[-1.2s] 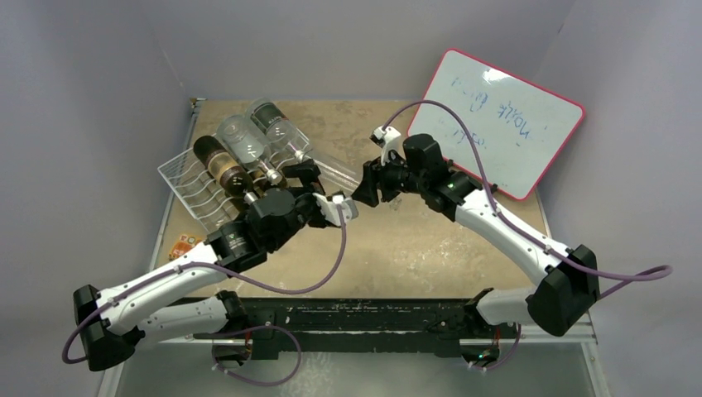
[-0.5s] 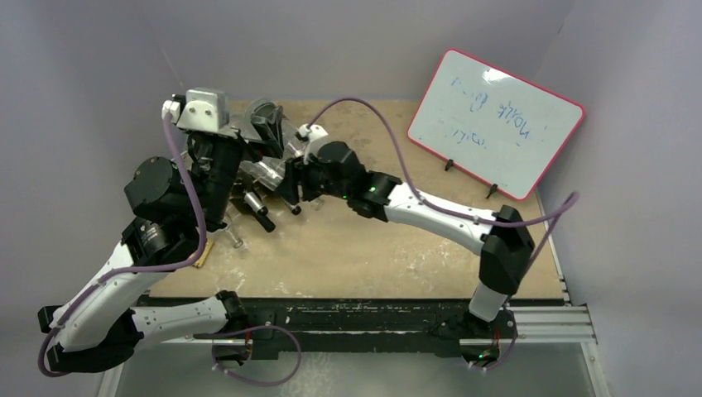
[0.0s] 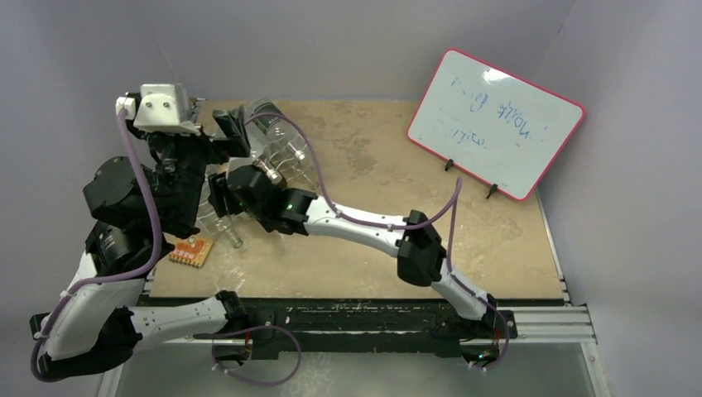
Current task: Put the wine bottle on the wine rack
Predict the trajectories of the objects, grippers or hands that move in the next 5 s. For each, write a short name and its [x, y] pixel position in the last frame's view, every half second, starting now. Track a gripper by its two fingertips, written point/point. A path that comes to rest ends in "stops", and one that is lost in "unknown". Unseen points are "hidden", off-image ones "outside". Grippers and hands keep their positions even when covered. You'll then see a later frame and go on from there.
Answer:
clear glass wine bottle: [218, 195] [211, 202] [206, 206] [204, 205] [202, 200] stops
robot's left gripper: [186, 103]/[242, 105] [169, 116]/[225, 115] [173, 122]/[228, 122] [174, 123]/[229, 123] [167, 125]/[223, 122] [158, 134]/[208, 121] [153, 139]/[203, 132] [170, 138]/[220, 135] [175, 140]/[225, 137] [177, 141]/[227, 139] [162, 150]/[211, 148]
robot's right gripper: [212, 197]/[231, 188] [208, 205]/[227, 196] [203, 205]/[221, 197] [201, 204]/[220, 195] [194, 204]/[217, 193] [186, 186]/[212, 172] [223, 226]/[234, 215] [226, 248]/[233, 240] [225, 237]/[228, 234] [223, 237]/[232, 228] [274, 222]/[292, 210]

